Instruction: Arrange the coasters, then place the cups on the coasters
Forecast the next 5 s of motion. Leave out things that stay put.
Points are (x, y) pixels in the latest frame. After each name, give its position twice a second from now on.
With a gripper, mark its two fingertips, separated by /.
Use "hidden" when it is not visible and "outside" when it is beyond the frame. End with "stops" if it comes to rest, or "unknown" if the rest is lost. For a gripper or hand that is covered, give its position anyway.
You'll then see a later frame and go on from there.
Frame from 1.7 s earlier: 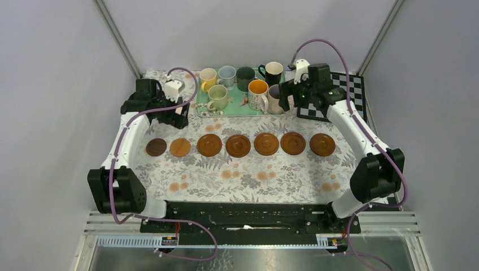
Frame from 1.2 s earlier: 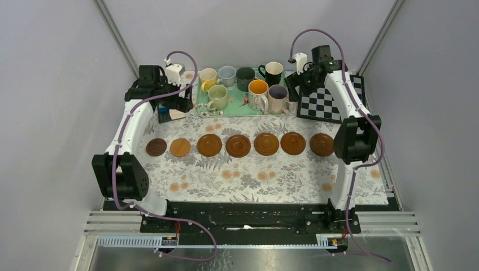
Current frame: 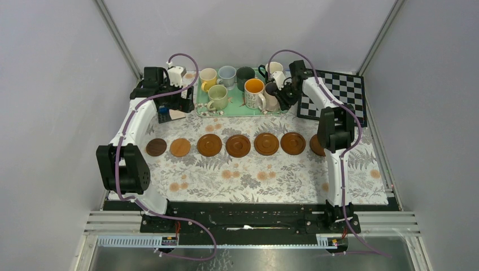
pale pink mug with purple interior: (274, 97) (273, 98) (285, 94) (307, 105) (322, 122) (326, 130) (326, 135) stops
robot's left gripper: (175, 102)/(194, 107) (175, 103)/(194, 107) (178, 99)/(197, 103) (185, 98)/(203, 102) (190, 97)/(207, 102) (191, 97)/(208, 102) stops
robot's right gripper: (281, 110)/(285, 105) (282, 112)/(285, 110) (292, 104)/(295, 102) (317, 116)/(320, 115) (334, 135)/(337, 134) (333, 147)/(336, 145) (334, 148)/(337, 147) (334, 153)/(340, 149) (333, 155)/(340, 150) (335, 151)/(340, 148) (335, 149)/(348, 137)

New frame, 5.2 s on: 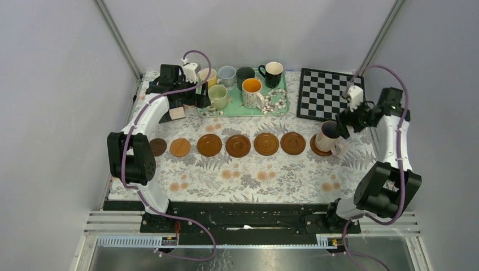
patterned white mug with orange interior: (252, 94) (252, 94) (252, 94) (252, 93) (250, 94) (254, 100) (261, 103) (262, 100) stops
robot's left gripper: (193, 98)/(211, 103) (189, 94)/(207, 99) (180, 90)/(199, 94) (177, 93)/(197, 96) (179, 92)/(198, 96) (181, 92)/(200, 96) (185, 93)/(203, 96) stops
robot's right gripper: (334, 130)/(349, 118) (276, 104)/(288, 93) (259, 103)/(270, 94) (258, 107)/(262, 104) (258, 106)/(260, 104) (264, 105)/(267, 103) (269, 105)/(272, 103) (269, 101)/(272, 99) (272, 102)/(276, 98) (272, 113)/(277, 108) (269, 110)/(274, 106)

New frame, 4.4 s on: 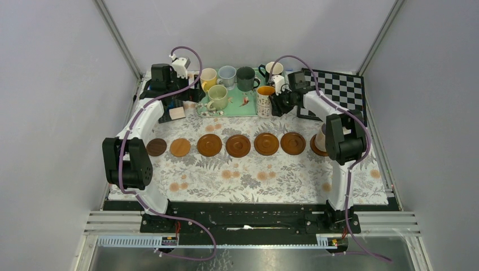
patterned white mug with orange interior: (266, 102) (265, 101) (265, 100) (266, 98) (274, 101) (288, 126) (293, 134) stops
robot's left gripper: (187, 90)/(205, 94) (187, 92)/(205, 96) (187, 93)/(205, 96) (186, 91)/(204, 95) (186, 91)/(204, 94) (187, 91)/(205, 94) (189, 91)/(207, 94) (189, 91)/(207, 94) (191, 92)/(208, 96) (195, 96)/(211, 100) (196, 91)/(213, 94)
robot's right gripper: (272, 114)/(277, 110) (269, 109)/(274, 105) (270, 108)/(272, 106) (270, 110)/(273, 108) (279, 109)/(283, 107) (294, 141)/(297, 140) (299, 147)/(302, 145) (298, 147)/(304, 144) (292, 143)/(307, 134) (284, 112)/(302, 102) (282, 115)/(299, 106)

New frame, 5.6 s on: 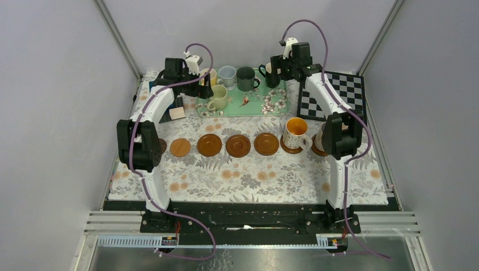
dark grey-green mug: (246, 79) (246, 79) (246, 79) (245, 79) (244, 79) (246, 85) (248, 90) (250, 93) (251, 94) (251, 91) (254, 100)
robot's right gripper: (271, 77)/(287, 73) (252, 86)/(264, 80) (251, 92)/(263, 84) (248, 92)/(255, 87) (249, 89)/(252, 87) (253, 95)/(255, 93) (257, 104)/(261, 101) (255, 102)/(261, 99) (256, 104)/(259, 102) (258, 105)/(260, 103) (260, 110)/(263, 108)

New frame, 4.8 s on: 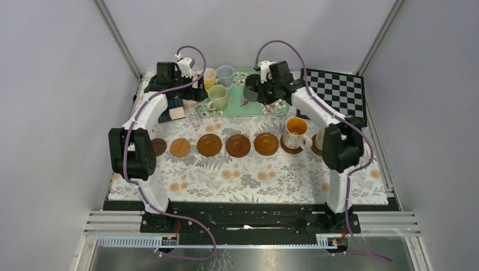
dark grey-green mug: (253, 88) (257, 125) (263, 133) (265, 135) (265, 138) stops
robot's left gripper: (190, 92)/(207, 95) (189, 91)/(206, 94) (189, 94)/(207, 96) (189, 95)/(207, 97) (189, 95)/(207, 98) (190, 102)/(207, 106) (205, 104)/(220, 109) (224, 109)/(239, 115) (201, 90)/(217, 93) (186, 95)/(203, 96) (179, 94)/(197, 95)
robot's right gripper: (259, 101)/(262, 100) (265, 137)/(268, 135) (272, 144)/(274, 142) (272, 146)/(275, 144) (270, 150)/(275, 147) (263, 154)/(279, 144) (254, 125)/(272, 115) (262, 103)/(281, 98) (245, 96)/(259, 89) (224, 112)/(236, 104) (226, 111)/(233, 105)

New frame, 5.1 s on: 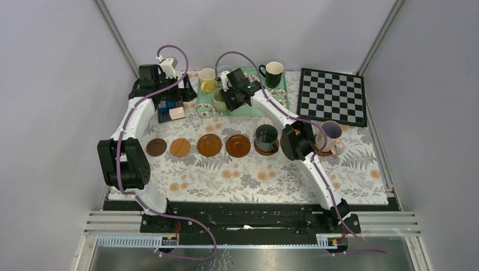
light green mug: (222, 100) (222, 100) (224, 98) (232, 113) (234, 131) (235, 135) (236, 136) (236, 137) stops
robot's left gripper: (179, 94)/(197, 95) (179, 94)/(196, 94) (180, 93)/(197, 93) (180, 92)/(197, 91) (183, 96)/(199, 95) (184, 99)/(200, 97) (185, 101)/(201, 99) (186, 104)/(202, 101) (189, 104)/(204, 102) (193, 105)/(209, 103) (203, 96)/(219, 99)
robot's right gripper: (228, 109)/(232, 106) (229, 106)/(231, 105) (229, 102)/(231, 100) (242, 117)/(245, 115) (241, 140)/(244, 138) (242, 142)/(245, 141) (242, 146)/(245, 145) (242, 147)/(245, 145) (243, 151)/(249, 148) (241, 148)/(251, 142) (256, 76)/(271, 73)

